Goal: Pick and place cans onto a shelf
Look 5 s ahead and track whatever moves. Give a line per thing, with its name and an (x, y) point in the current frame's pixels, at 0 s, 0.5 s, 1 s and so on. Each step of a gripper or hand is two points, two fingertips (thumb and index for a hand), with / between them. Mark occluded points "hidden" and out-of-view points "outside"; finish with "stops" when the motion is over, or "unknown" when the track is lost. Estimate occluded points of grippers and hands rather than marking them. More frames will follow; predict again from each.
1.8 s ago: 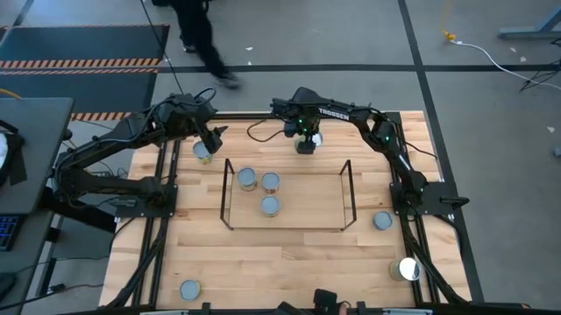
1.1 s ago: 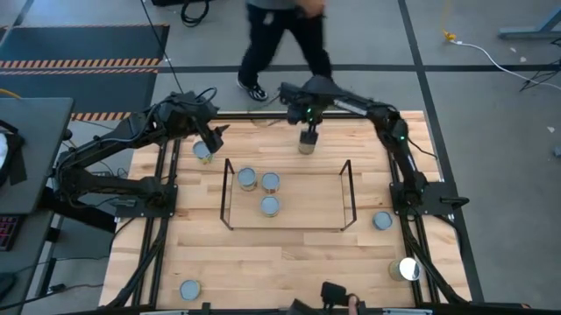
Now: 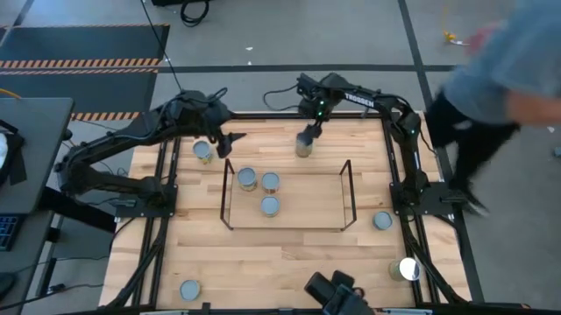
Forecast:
tall green-label can: (303, 145) (295, 154) (295, 154) (295, 154) (294, 156) (294, 158) (294, 158) (294, 158) (295, 148) stops
hand on the right: (351, 295)/(360, 291) (358, 293)/(372, 288) outside outside outside outside outside outside outside outside outside
robot's left gripper: (241, 116)/(246, 133) (270, 123)/(273, 141) (284, 122)/(287, 141) (302, 140)/(300, 158) (297, 140)/(295, 157) (300, 139)/(298, 155) (296, 143)/(294, 160) (296, 144)/(295, 161) (300, 132)/(299, 151) (287, 130)/(288, 147) (284, 125)/(287, 141)
robot's right gripper: (312, 136)/(318, 123) (313, 122)/(321, 107) (333, 118)/(345, 105) (342, 138)/(353, 124) (347, 137)/(359, 124) (351, 132)/(365, 119) (351, 132)/(365, 120) (350, 134)/(363, 122) (348, 133)/(361, 120) (346, 132)/(358, 118) (345, 129)/(357, 116)

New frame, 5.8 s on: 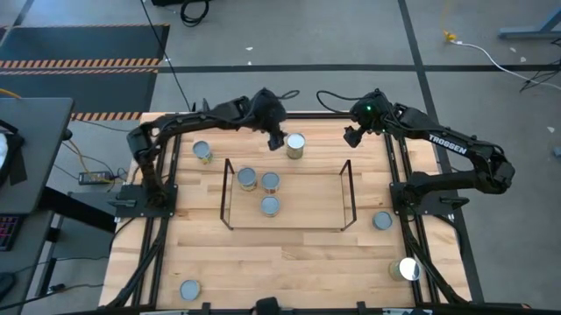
tall green-label can: (295, 146) (297, 146) (299, 145) (299, 148) (298, 152) (295, 144) (293, 156) (295, 179) stops
robot's left gripper: (283, 121)/(288, 136) (284, 130)/(287, 149) (291, 131)/(294, 149) (301, 137)/(303, 155) (304, 140)/(306, 158) (297, 131)/(300, 147) (302, 155)/(309, 171) (300, 168)/(310, 183) stops
robot's right gripper: (344, 129)/(357, 115) (343, 129)/(356, 115) (340, 132)/(351, 118) (322, 133)/(332, 120) (307, 148)/(315, 134) (314, 140)/(322, 125) (325, 141)/(333, 123) (331, 143)/(338, 125) (330, 149)/(335, 129) stops

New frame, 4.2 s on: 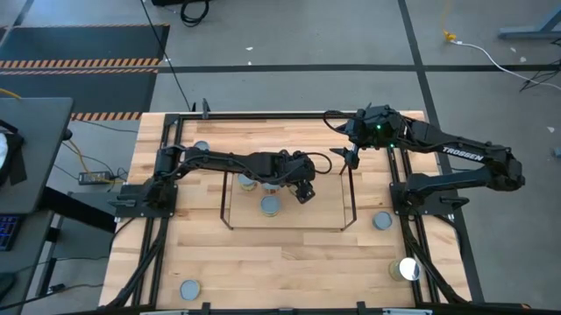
robot's left gripper: (299, 169)/(309, 184) (298, 167)/(309, 183) (298, 167)/(310, 183) (300, 166)/(311, 183) (304, 159)/(314, 177) (299, 153)/(302, 178) (237, 181)/(239, 206) (208, 223)/(210, 251) (208, 242)/(211, 271) (232, 244)/(239, 271) (250, 238)/(258, 264)
robot's right gripper: (329, 150)/(335, 130) (329, 150)/(335, 130) (329, 150)/(335, 130) (329, 150)/(335, 130) (331, 151)/(337, 132) (331, 149)/(338, 129) (321, 158)/(328, 139) (301, 203)/(308, 182) (316, 269)/(315, 242) (382, 272)/(386, 248) (402, 284)/(402, 256)

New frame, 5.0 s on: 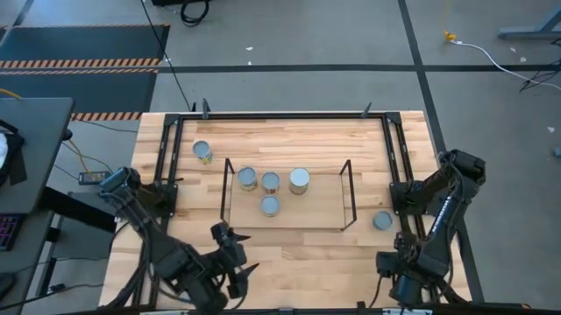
tall silver-top can: hidden hidden (405, 270) (405, 270) (406, 263) (406, 257) (406, 260) (400, 262) (367, 254) (334, 246) (311, 232)
robot's left gripper: (250, 238)/(258, 264) (266, 233)/(274, 260) (273, 237)/(280, 264) (275, 238)/(280, 265) (275, 236)/(280, 264) (276, 234)/(281, 261) (276, 234)/(281, 261) (276, 238)/(278, 266) (261, 232)/(265, 258) (236, 221)/(243, 244) (224, 234)/(230, 258)
robot's right gripper: (402, 284)/(402, 256) (409, 279)/(408, 251) (411, 279)/(412, 253) (411, 284)/(410, 258) (411, 266)/(411, 248) (411, 251)/(412, 239) (410, 254)/(410, 248) (404, 252)/(404, 252) (388, 253)/(388, 253) (342, 264)/(342, 264) (309, 218)/(309, 218)

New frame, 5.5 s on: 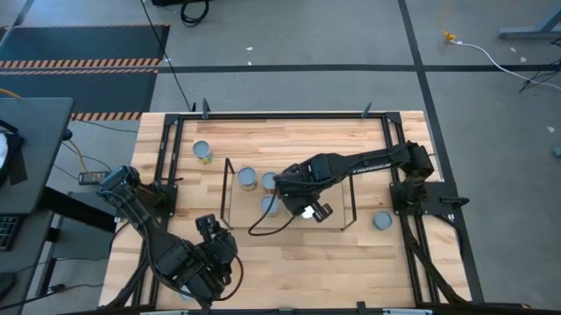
robot's left gripper: (228, 231)/(235, 255) (234, 224)/(239, 248) (235, 216)/(241, 240) (236, 216)/(242, 239) (236, 216)/(242, 239) (236, 216)/(241, 239) (238, 214)/(244, 238) (243, 215)/(247, 239) (262, 218)/(263, 243) (279, 224)/(278, 250) (281, 224)/(279, 251)
robot's right gripper: (302, 202)/(302, 202) (299, 196)/(298, 196) (295, 194)/(293, 191) (301, 200)/(299, 198) (297, 205)/(296, 203) (296, 206)/(295, 203) (295, 202)/(294, 199) (367, 193)/(367, 188) (388, 237)/(391, 223) (380, 246)/(385, 233) (381, 239)/(385, 229)

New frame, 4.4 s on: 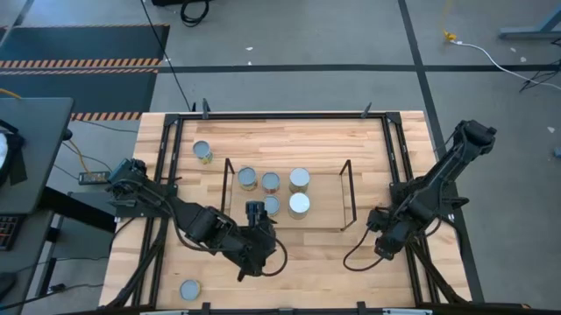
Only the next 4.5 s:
robot's left gripper: (276, 222)/(276, 248) (281, 224)/(279, 251) (282, 224)/(281, 250) (283, 224)/(281, 250) (282, 221)/(280, 247) (272, 223)/(268, 248) (263, 219)/(260, 244) (259, 211)/(256, 235) stops
robot's right gripper: (378, 248)/(383, 234) (381, 239)/(385, 228) (382, 228)/(386, 218) (380, 240)/(380, 239) (374, 266)/(374, 266) (341, 273)/(341, 272) (329, 228)/(329, 228) (323, 192)/(323, 191) stops

